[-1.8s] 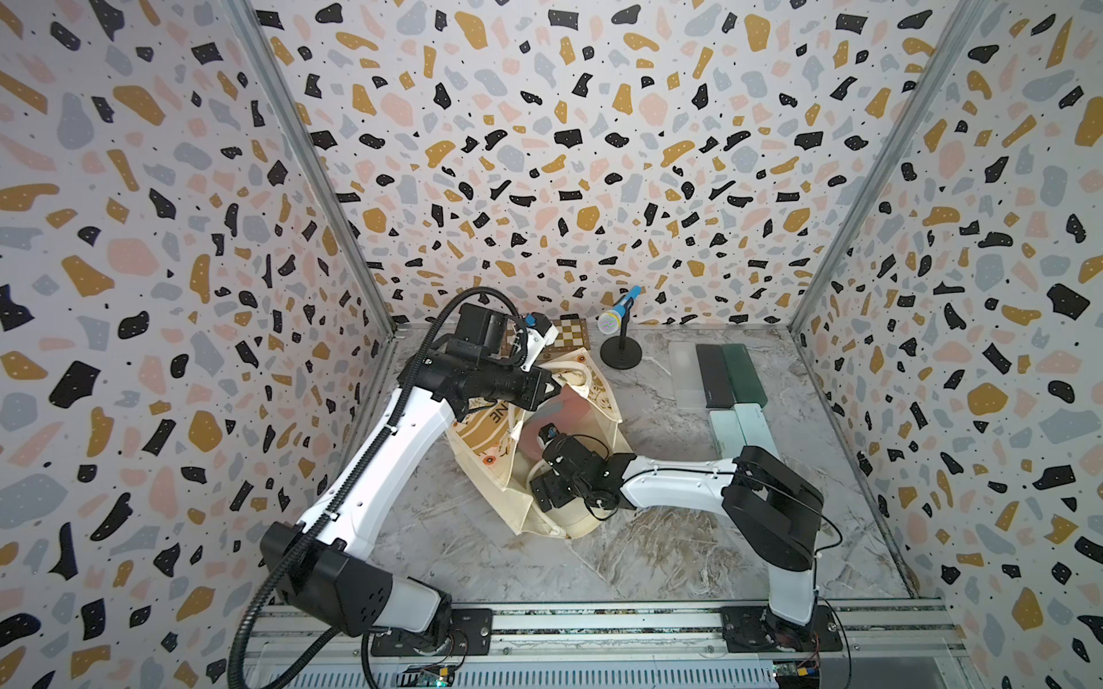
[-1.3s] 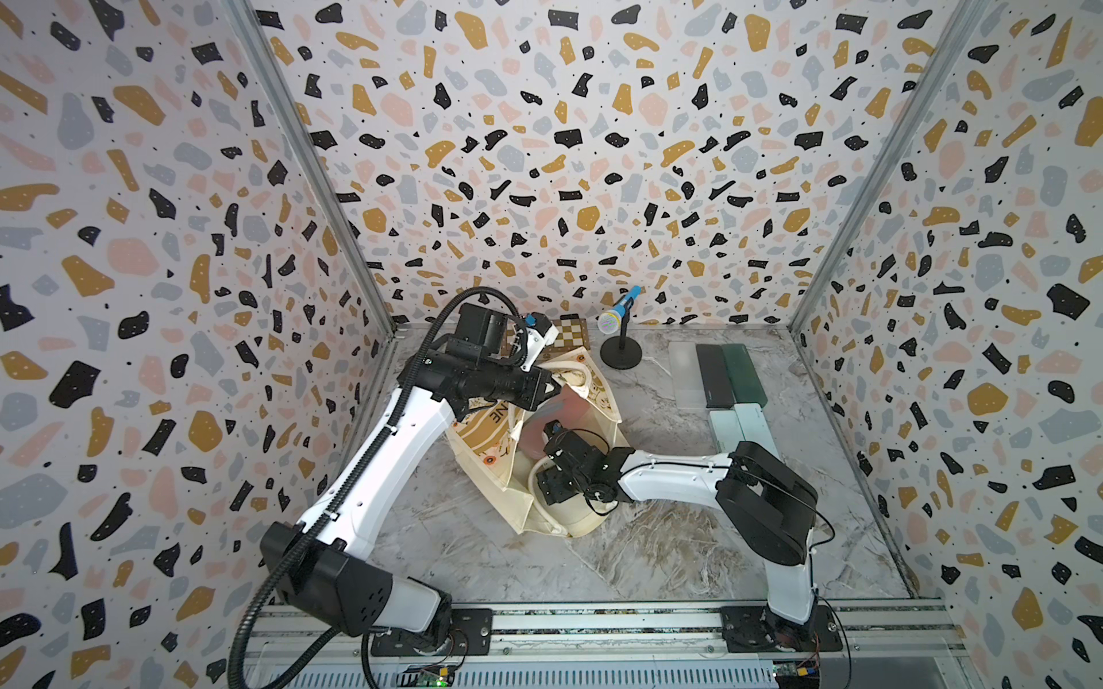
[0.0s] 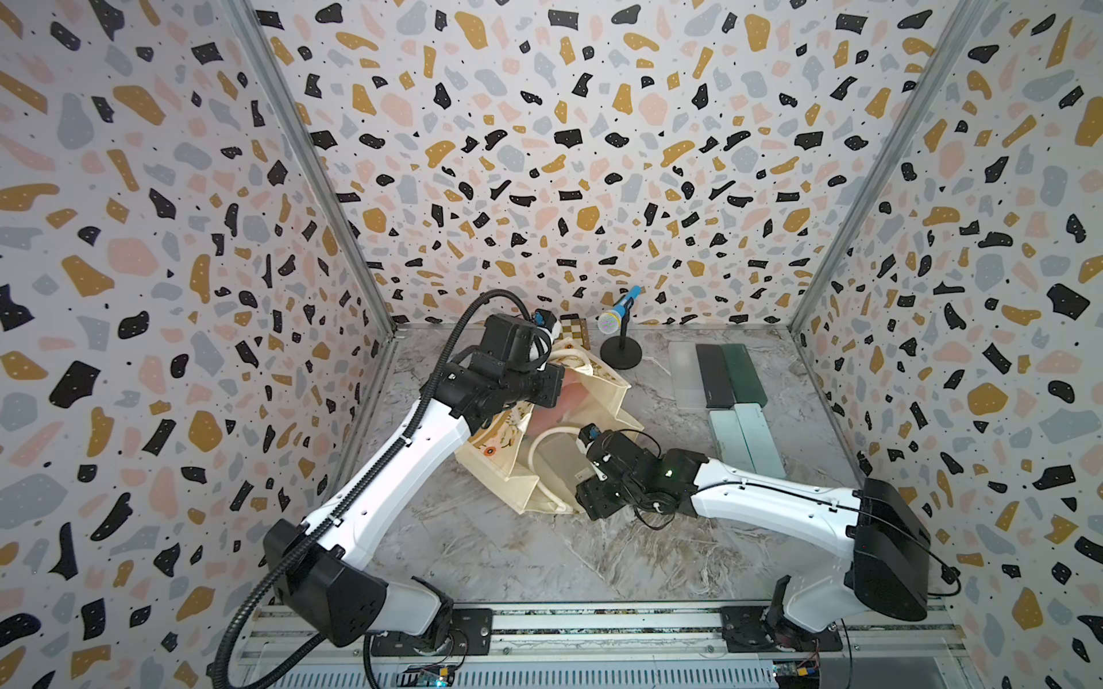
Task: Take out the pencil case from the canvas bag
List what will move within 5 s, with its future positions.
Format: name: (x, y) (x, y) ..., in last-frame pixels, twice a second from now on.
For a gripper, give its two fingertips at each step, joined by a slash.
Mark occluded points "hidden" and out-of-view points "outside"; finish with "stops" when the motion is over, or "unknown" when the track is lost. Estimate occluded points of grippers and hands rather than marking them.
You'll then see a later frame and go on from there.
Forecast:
cream canvas bag: (541, 434) (545, 429) (537, 420) (522, 412) (513, 420) (506, 433) stops
translucent white pencil case: (562, 462) (579, 462) (606, 456) (638, 441) (650, 421) (656, 400) (659, 383) (658, 375) stops
pink pencil case: (551, 415) (548, 413) (541, 409) (530, 408) (524, 418) (521, 430) stops
teal pencil case: (524, 413) (522, 412) (515, 410) (504, 411) (498, 422) (494, 435) stops
salmon pink pencil case: (534, 393) (531, 389) (522, 388) (509, 389) (504, 397) (500, 407) stops
left gripper: (560, 372)/(555, 379) (551, 363)/(546, 370) (542, 353)/(536, 360) (520, 343)/(515, 350) (511, 348)/(506, 355) (505, 357)/(501, 365) (502, 362)/(498, 370) (502, 362)/(498, 370) (500, 361)/(496, 370) (495, 361)/(492, 370) (491, 360)/(488, 369)
right gripper: (577, 493)/(586, 482) (600, 500)/(608, 487) (624, 501)/(634, 489) (650, 496)/(663, 484) (654, 473)/(665, 460) (654, 445)/(661, 433) (651, 416)/(656, 404) (648, 395)/(653, 383) (647, 394)/(652, 382) (645, 398)/(648, 384) (643, 402)/(645, 386)

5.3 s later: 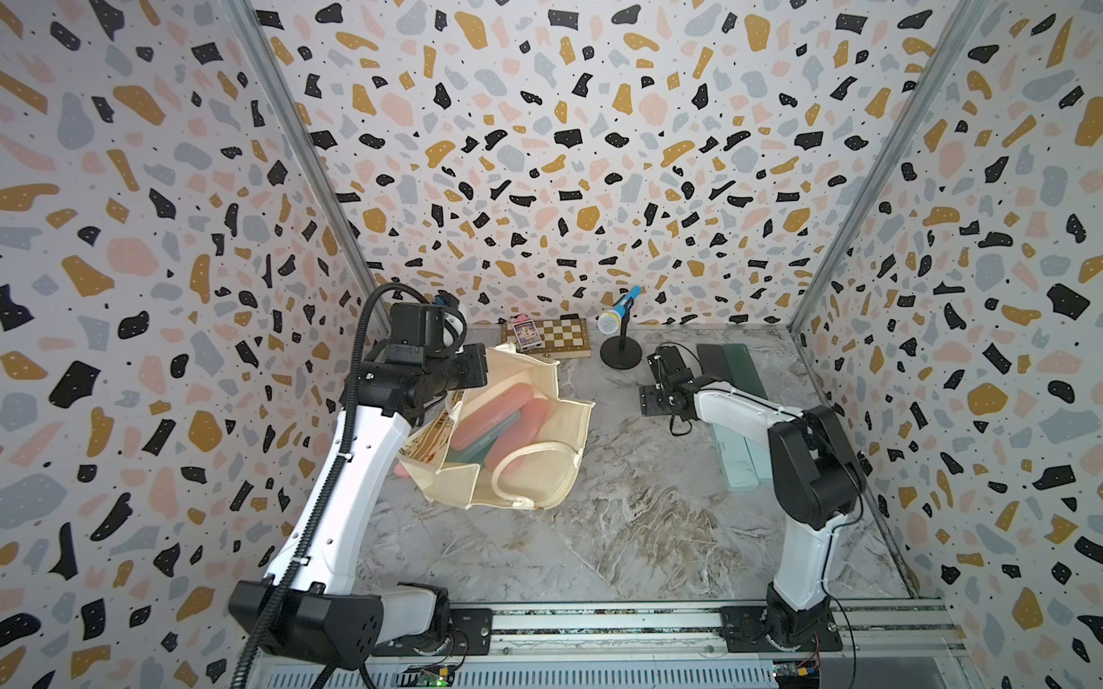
cream canvas bag: (496, 434) (518, 442) (538, 448) (533, 444) (524, 431) stops
pink pencil case: (515, 432) (535, 436) (553, 439) (548, 436) (538, 419) (543, 425) stops
teal pencil case: (486, 438) (509, 439) (527, 439) (524, 438) (519, 420) stops
salmon pink pencil case: (493, 413) (518, 410) (543, 408) (539, 407) (529, 396) stops
left gripper: (488, 360)/(486, 369) (521, 365)/(518, 373) (550, 370)/(546, 379) (546, 369)/(543, 377) (550, 358)/(546, 367) (546, 376)/(543, 384) stops
right gripper: (641, 405)/(643, 388) (648, 431)/(651, 417) (588, 529)/(600, 515) (581, 524)/(591, 513) (557, 500)/(567, 489) (565, 493)/(576, 482) (542, 455)/(551, 444) (524, 436)/(531, 423) (519, 429)/(526, 415) stops

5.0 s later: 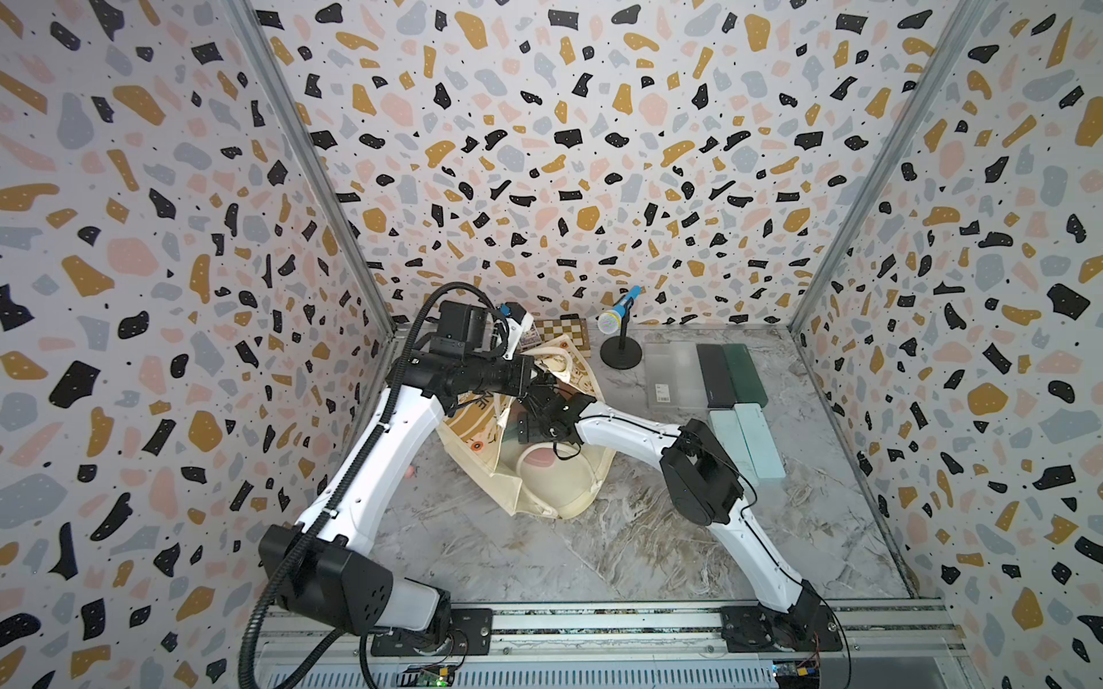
pink pencil case: (545, 425) (551, 429) (558, 422) (569, 427) (578, 434) (582, 434) (581, 427) (576, 417) (579, 412) (600, 419) (608, 421)
salmon pink pencil case: (527, 405) (527, 408) (529, 408) (531, 410) (533, 412) (534, 414) (531, 420) (528, 424) (525, 427) (522, 425) (514, 423)
left gripper: (543, 372)/(539, 381) (543, 372)/(539, 381) (545, 369)/(541, 377) (548, 372)/(544, 380) (548, 373)/(545, 382) (543, 370)/(539, 379) (542, 369)/(539, 378) (539, 367)/(536, 376) (534, 363)/(531, 372) (524, 358)/(520, 367) (523, 358)/(520, 367)
right gripper: (519, 427)/(526, 413) (527, 429)/(533, 415) (536, 427)/(538, 412) (549, 431)/(551, 416) (561, 440)/(561, 425) (565, 443)/(566, 428) (564, 438)/(567, 425) (557, 428)/(562, 415) (558, 423)/(566, 411) (580, 431)/(588, 421) (589, 434)/(597, 425)

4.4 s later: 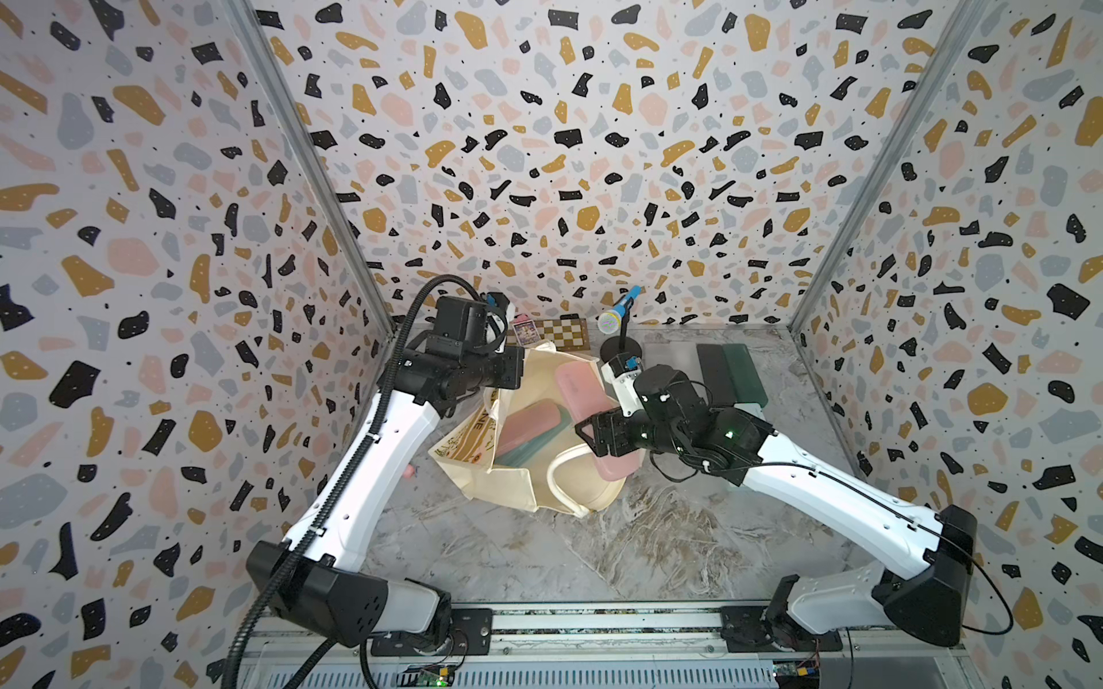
cream canvas bag: (527, 438) (525, 435) (523, 433) (516, 425) (496, 400) (496, 427) (501, 433) stops
pink pencil case: (598, 419) (606, 421) (613, 423) (645, 437) (685, 449) (692, 454) (695, 454) stops
teal pencil case: (529, 443) (526, 439) (522, 436) (521, 429) (490, 402) (488, 425) (493, 428) stops
salmon pink pencil case: (524, 425) (516, 423) (509, 421) (502, 420) (471, 395) (474, 415) (480, 418) stops
left gripper: (524, 358)/(521, 367) (523, 358)/(520, 367) (522, 358)/(519, 367) (507, 341)/(503, 350) (476, 315)/(473, 324) (496, 354)/(495, 362) (503, 362)/(500, 371) stops
right gripper: (577, 431)/(586, 420) (586, 433)/(595, 424) (595, 436)/(604, 427) (627, 453)/(637, 444) (665, 458)/(673, 448) (673, 460)/(677, 446) (677, 455)/(680, 440) (676, 452)/(678, 434) stops

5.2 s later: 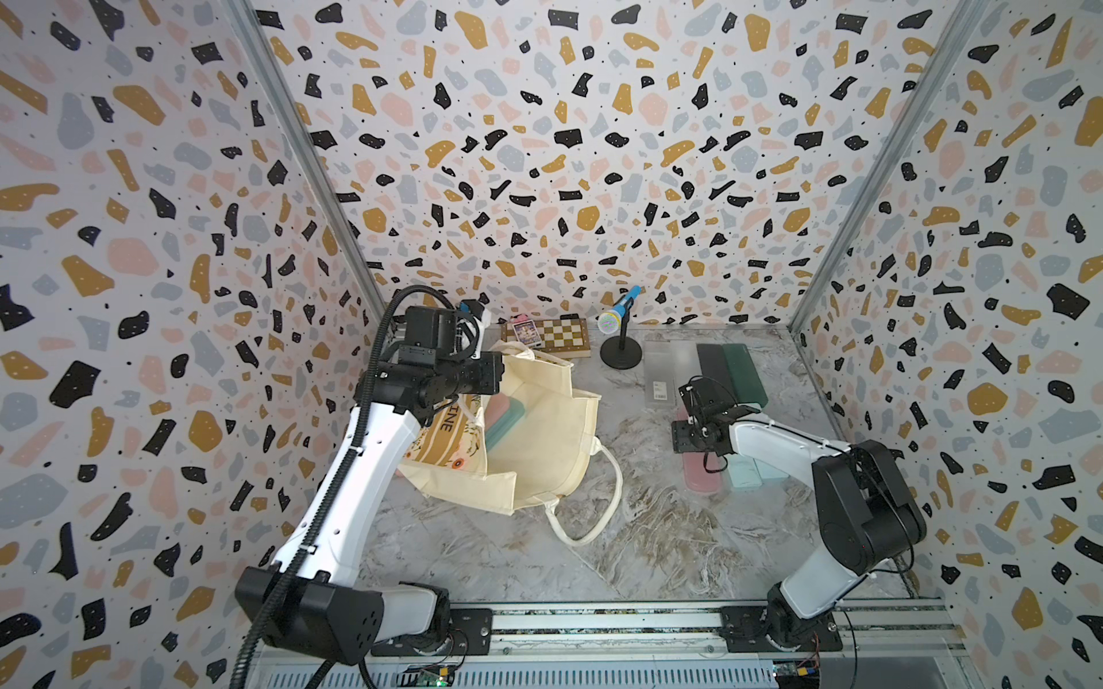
cream canvas bag: (503, 436) (503, 436) (513, 439) (530, 439) (533, 439) (533, 439) (533, 440) stops
teal pencil case: (496, 429) (496, 429) (505, 429) (527, 429) (531, 429) (531, 429) (530, 430) (530, 431) stops
salmon pink pencil case: (483, 419) (483, 419) (492, 418) (516, 413) (521, 413) (521, 413) (521, 414) (521, 416) (521, 417) (522, 417) hidden
left gripper: (505, 365)/(502, 374) (505, 365)/(502, 374) (517, 367)/(514, 375) (541, 366)/(539, 373) (548, 369)/(545, 376) (548, 369)/(545, 376) (548, 371)/(545, 379) (548, 375)/(545, 383) (549, 378)/(545, 387) (552, 383)/(549, 390) (556, 385)/(553, 393)
right gripper: (674, 444)/(676, 425) (676, 451)/(677, 432) (671, 446)/(671, 428) (628, 457)/(628, 443) (576, 496)/(589, 487) (570, 477)/(581, 467) (560, 465)/(569, 454) (548, 455)/(556, 442) (539, 444)/(547, 430) (539, 434)/(548, 419) (541, 427)/(550, 413)

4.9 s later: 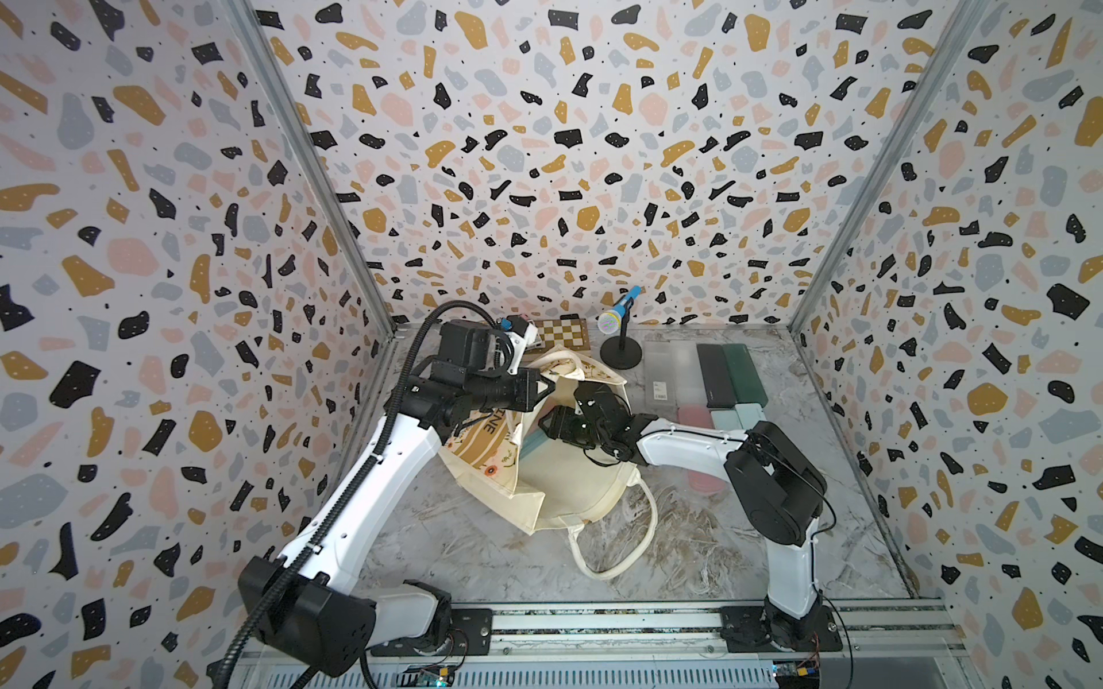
left gripper: (555, 384)/(551, 393) (560, 387)/(557, 394) (565, 389)/(562, 396) stops
right gripper: (539, 427)/(550, 413) (545, 425)/(553, 411) (550, 424)/(557, 408) (541, 432)/(551, 415) (553, 422)/(562, 407) (560, 423)/(568, 408) (563, 421)/(569, 406) (564, 418)/(570, 403) stops

